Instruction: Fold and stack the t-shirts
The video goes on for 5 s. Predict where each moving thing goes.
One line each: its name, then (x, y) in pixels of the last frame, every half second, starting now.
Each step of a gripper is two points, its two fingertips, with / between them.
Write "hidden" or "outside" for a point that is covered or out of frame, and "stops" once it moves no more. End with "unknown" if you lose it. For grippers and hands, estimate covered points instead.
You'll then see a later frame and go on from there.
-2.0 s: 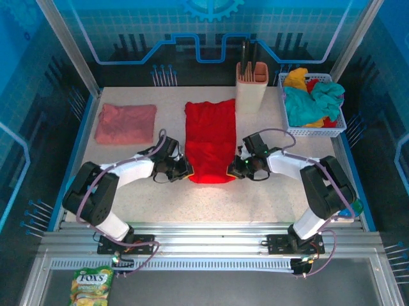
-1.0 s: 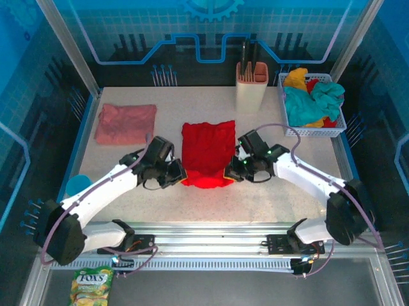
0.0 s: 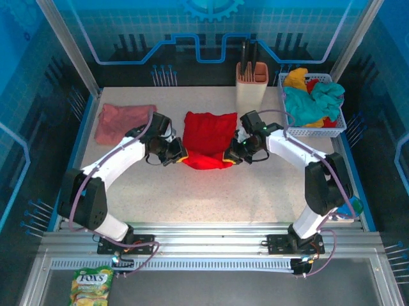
red t-shirt: (209, 141) (204, 164) (204, 161) (203, 155) (203, 152) (203, 150) stops
robot's left gripper: (187, 160)/(187, 160) (180, 194)/(181, 194) (180, 189)/(180, 189) (182, 155)/(182, 155) (186, 142)/(186, 142) (174, 130)/(184, 126) (187, 135)/(197, 134) (187, 139)/(196, 137) (173, 134)/(186, 136) (174, 148)/(186, 150) (177, 149)/(187, 149)
robot's right gripper: (225, 159)/(225, 159) (228, 192)/(228, 192) (227, 182)/(228, 182) (223, 154)/(223, 154) (221, 143)/(222, 143) (218, 124)/(231, 138) (206, 128)/(218, 140) (204, 131)/(214, 144) (215, 123)/(227, 134) (231, 147)/(245, 157) (234, 147)/(249, 157)

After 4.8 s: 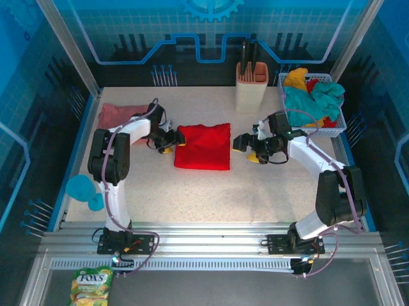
red t-shirt: (203, 147) (203, 147) (205, 147) (197, 141) (180, 129) (165, 121) (157, 119) (146, 113) (143, 111) (138, 113) (132, 114)
robot's left gripper: (175, 149)/(186, 150) (182, 148)/(191, 148) (184, 149)/(188, 149) (185, 146)/(186, 146) (162, 119)/(163, 119) (151, 111)/(152, 112) (145, 108)/(146, 108) (141, 102)/(142, 102) (135, 99)/(136, 99) (132, 101)/(133, 101) (116, 106)/(117, 106)
robot's right gripper: (234, 147)/(248, 157) (235, 147)/(249, 157) (240, 147)/(254, 158) (247, 147)/(261, 159) (248, 152)/(261, 164) (247, 157)/(260, 170) (240, 158)/(254, 170) (240, 156)/(255, 168) (239, 157)/(254, 169) (236, 159)/(251, 171) (227, 164)/(243, 174)

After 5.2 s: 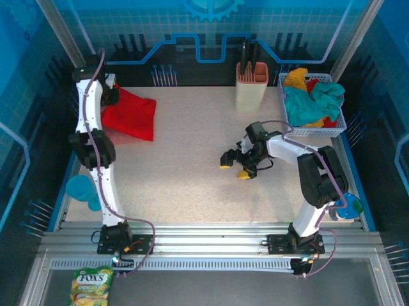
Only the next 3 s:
robot's left gripper: (114, 105)/(115, 106) (93, 102)/(114, 111) (109, 91)/(131, 101) (124, 118)/(146, 126) (132, 139)/(153, 146) (136, 142)/(156, 150) (135, 140)/(156, 148)
robot's right gripper: (222, 166)/(239, 175) (223, 166)/(239, 175) (228, 159)/(245, 167) (253, 148)/(273, 151) (271, 154)/(294, 155) (269, 147)/(291, 147) (267, 141)/(288, 140)

